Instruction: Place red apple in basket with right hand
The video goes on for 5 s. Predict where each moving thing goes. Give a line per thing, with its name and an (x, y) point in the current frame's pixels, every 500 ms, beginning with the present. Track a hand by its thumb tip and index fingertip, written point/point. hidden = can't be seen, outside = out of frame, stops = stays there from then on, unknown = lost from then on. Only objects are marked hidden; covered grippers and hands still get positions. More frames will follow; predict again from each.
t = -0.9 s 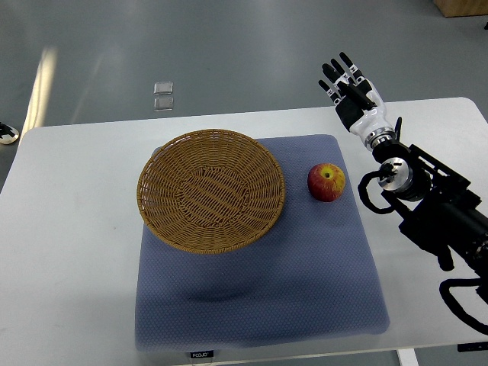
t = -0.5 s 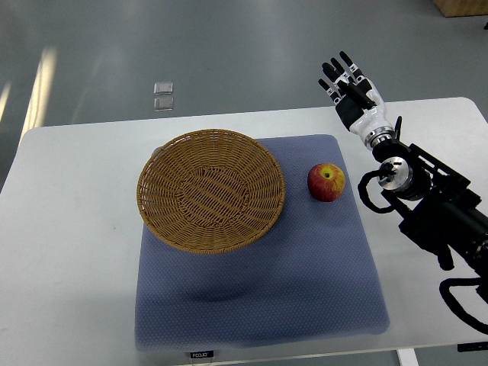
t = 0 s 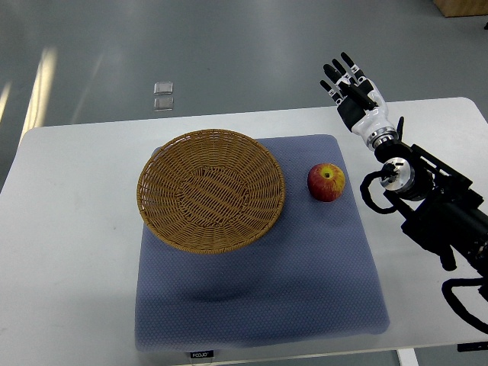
red apple: (326, 182) (326, 182) (326, 182) (326, 182) (326, 182) (326, 182) (326, 182) (326, 182) (328, 184) (326, 172) (288, 134)
white and black robot hand: (326, 66)/(343, 54) (334, 57)/(352, 43) (338, 46)/(354, 21) (311, 90)/(302, 35) (317, 171)/(272, 130) (330, 185)/(285, 150) (340, 199)/(296, 169) (337, 207)/(293, 177) (330, 207)/(299, 186) (324, 192)/(302, 178) (287, 156)/(263, 141)

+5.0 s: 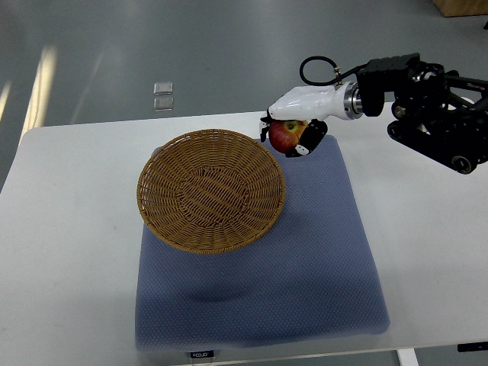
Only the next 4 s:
red apple: (287, 134) (233, 170) (217, 187) (213, 175) (211, 169) (216, 173) (220, 176) (215, 173) (212, 171)
white and black robot hand: (287, 156)/(262, 140) (235, 191)/(209, 178) (219, 207)/(188, 192) (222, 205)/(183, 185) (225, 186)/(181, 153) (229, 137)/(199, 84) (246, 95)/(243, 43) (282, 70)/(293, 41) (303, 56)/(323, 40)

